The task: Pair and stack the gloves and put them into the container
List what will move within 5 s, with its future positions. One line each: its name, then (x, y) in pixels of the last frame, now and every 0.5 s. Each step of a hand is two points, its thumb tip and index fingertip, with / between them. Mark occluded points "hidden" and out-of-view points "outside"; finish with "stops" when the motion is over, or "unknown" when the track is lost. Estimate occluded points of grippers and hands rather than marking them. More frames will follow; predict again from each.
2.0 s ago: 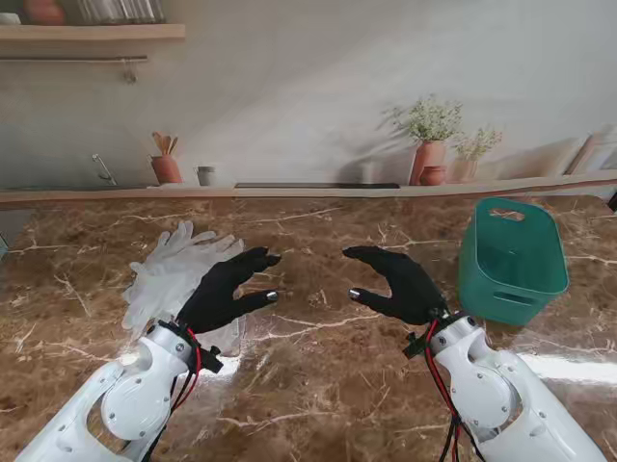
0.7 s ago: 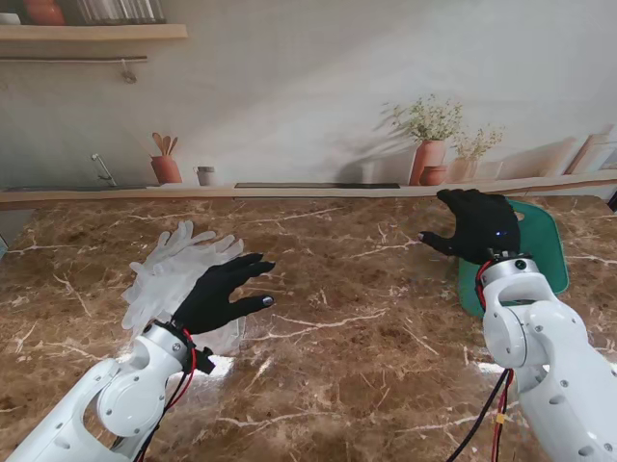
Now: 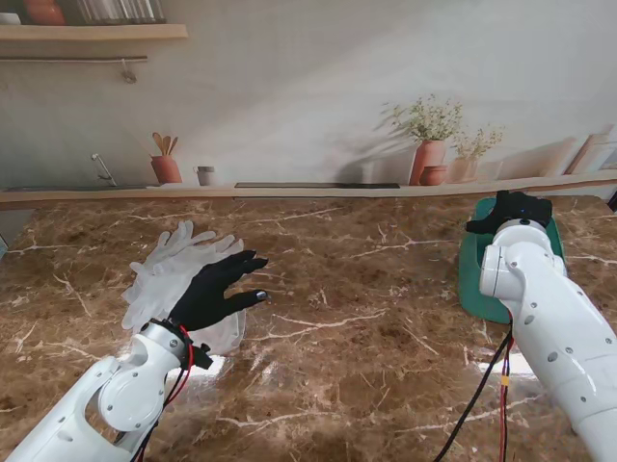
green plastic basket: (512, 261) (515, 262) (493, 251) (437, 252) (374, 242) (342, 246) (331, 251) (325, 252) (317, 250) (314, 249) (316, 242)
left robot hand: (267, 295)/(268, 260) (264, 294)/(265, 260) (262, 294)/(263, 260) (259, 294)/(260, 260) (256, 293)/(257, 259) (255, 293)/(255, 259) (252, 291)/(252, 258) stops
right robot hand: (467, 227)/(498, 195) (469, 239)/(490, 219) (446, 244)/(460, 226) (395, 257)/(397, 231) (347, 256)/(338, 229) (322, 267)/(309, 242) (318, 275)/(299, 252) (318, 274)/(296, 254) (317, 269)/(294, 254) (315, 269)/(296, 256) (313, 265)/(299, 249)

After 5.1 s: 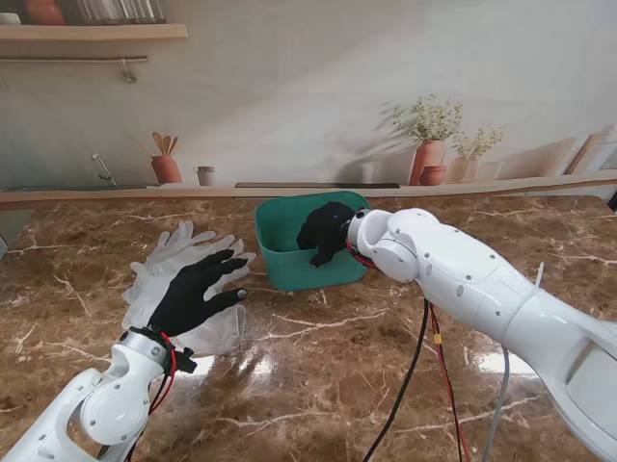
translucent disposable glove: (204, 305) (204, 305) (204, 305) (204, 305) (204, 305) (204, 305) (204, 305) (204, 305) (204, 307) (208, 305) (232, 312)
left robot hand: (247, 293)/(248, 260) (245, 293)/(245, 261) (255, 292)/(257, 258) (268, 293)/(272, 261) (259, 288)/(263, 257) (218, 268)/(221, 237) (186, 288)/(205, 259) (197, 317)/(222, 292) (204, 320)/(220, 300) (208, 303)/(216, 291) (228, 305)/(233, 289)
right robot hand: (312, 264)/(300, 247) (306, 261)/(293, 232) (335, 258)/(328, 217) (361, 289)/(361, 244) (373, 302)/(375, 258) (374, 299)/(376, 258) (369, 298)/(371, 259) (369, 299)/(371, 261) (370, 299)/(370, 265) (366, 305)/(365, 271) (333, 328)/(336, 291)

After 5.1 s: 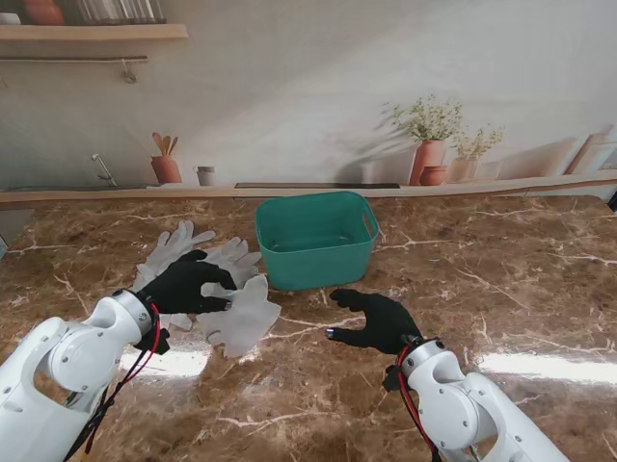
translucent disposable glove: (237, 313) (262, 319) (273, 324) (282, 326) (300, 331) (308, 345) (313, 371) (316, 403) (315, 405) (319, 378) (323, 367)
left robot hand: (231, 305)/(236, 289) (253, 310)/(256, 294) (263, 315)/(267, 299) (263, 322)/(267, 310) (274, 330)/(277, 308) (283, 337)/(284, 315) (290, 358)/(289, 341) (294, 388)/(292, 372) (297, 371)/(293, 357) (302, 332)/(297, 318) (301, 323)/(298, 309)
right robot hand: (326, 333)/(330, 295) (308, 334)/(307, 314) (297, 329)/(305, 309) (310, 316)/(315, 300) (315, 313)/(318, 300) (324, 325)/(328, 311) (337, 352)/(341, 336) (341, 379)/(344, 362) (334, 362)/(337, 349) (336, 327)/(340, 314) (340, 316)/(343, 304)

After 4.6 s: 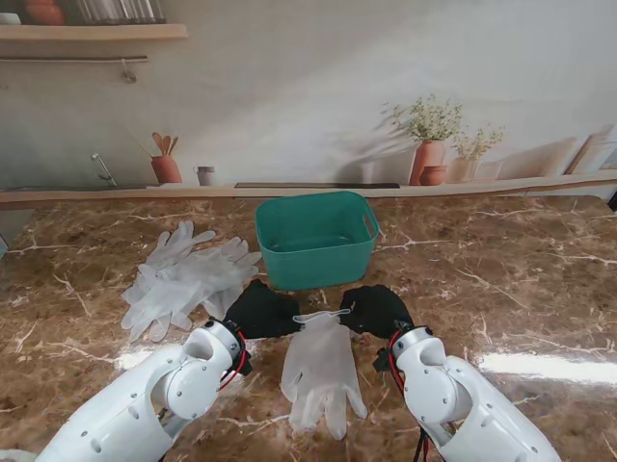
translucent disposable glove: (204, 286) (204, 286) (204, 286) (204, 286) (204, 286) (204, 286) (204, 286) (206, 287) (214, 288) (229, 303) (242, 313)
left robot hand: (304, 325)/(299, 312) (299, 322)/(297, 308) (291, 314)/(290, 303) (275, 307)/(275, 294) (243, 313)/(250, 296) (213, 326)/(235, 310) (201, 327)/(232, 305) (211, 321)/(225, 310) (225, 311)/(230, 301) (237, 300)/(237, 286) (247, 293)/(245, 277)
right robot hand: (338, 320)/(341, 307) (340, 315)/(343, 303) (339, 312)/(344, 290) (345, 316)/(354, 288) (351, 315)/(361, 284) (353, 312)/(362, 279) (350, 312)/(359, 280) (348, 311)/(357, 281) (348, 311)/(356, 280) (335, 317)/(343, 279) (324, 327)/(332, 282)

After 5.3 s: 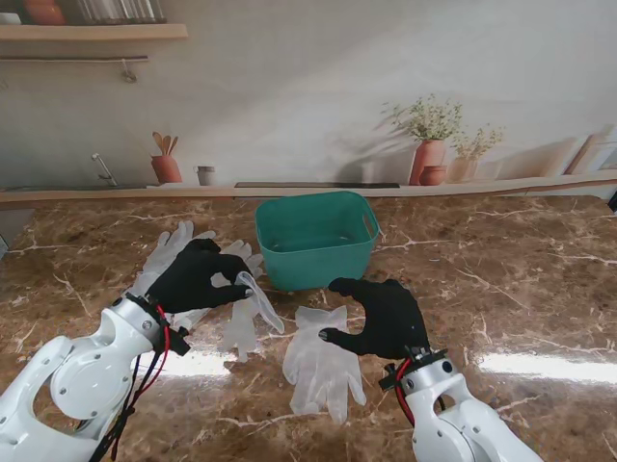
translucent disposable glove: (248, 314) (261, 319) (273, 324) (285, 331) (292, 332) (298, 329) (307, 328) (310, 330) (305, 338) (301, 346) (304, 351)
left robot hand: (253, 292)/(251, 275) (263, 293)/(259, 276) (275, 300)/(269, 284) (285, 305)/(275, 287) (292, 304)/(280, 286) (298, 301)/(285, 283) (303, 307)/(291, 287) (293, 316)/(295, 284) (275, 319)/(288, 280) (280, 323)/(287, 306) (285, 325)/(292, 312)
right robot hand: (319, 334)/(329, 286) (306, 359)/(321, 345) (289, 364)/(298, 338) (288, 356)/(297, 322) (285, 354)/(299, 316) (284, 347)/(299, 312) (295, 329)/(308, 308) (306, 325)/(317, 305) (306, 333)/(313, 309) (307, 347)/(302, 317) (317, 350)/(304, 319)

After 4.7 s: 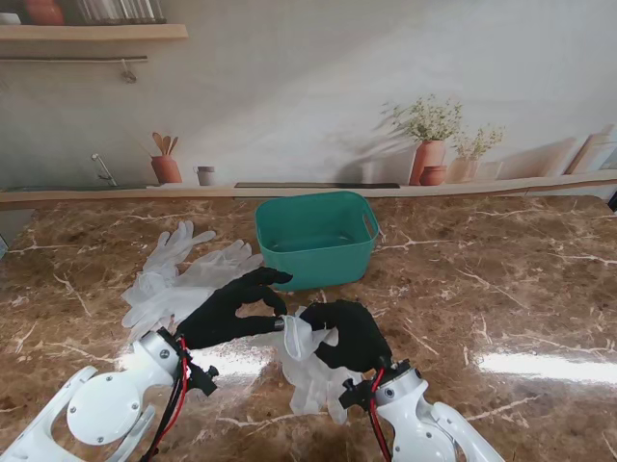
translucent disposable glove: (301, 348) (306, 353) (310, 357) (307, 361) (307, 359) (304, 348) (310, 362) stops
left robot hand: (283, 323)/(286, 313) (286, 327)/(296, 311) (287, 333)/(305, 312) (291, 334)/(302, 321) (293, 327)/(299, 318) (286, 320)/(291, 303) (288, 315)/(291, 303) (290, 315)/(292, 305) (290, 320)/(293, 308) (292, 345)/(300, 318) (295, 341)/(296, 316)
right robot hand: (314, 350)/(300, 319) (320, 350)/(307, 320) (323, 354)/(307, 323) (323, 359)/(304, 328) (324, 350)/(309, 323) (305, 340)/(307, 303) (302, 358)/(305, 313) (309, 344)/(313, 315) (312, 336)/(318, 316) (310, 338)/(316, 317) (316, 337)/(326, 314)

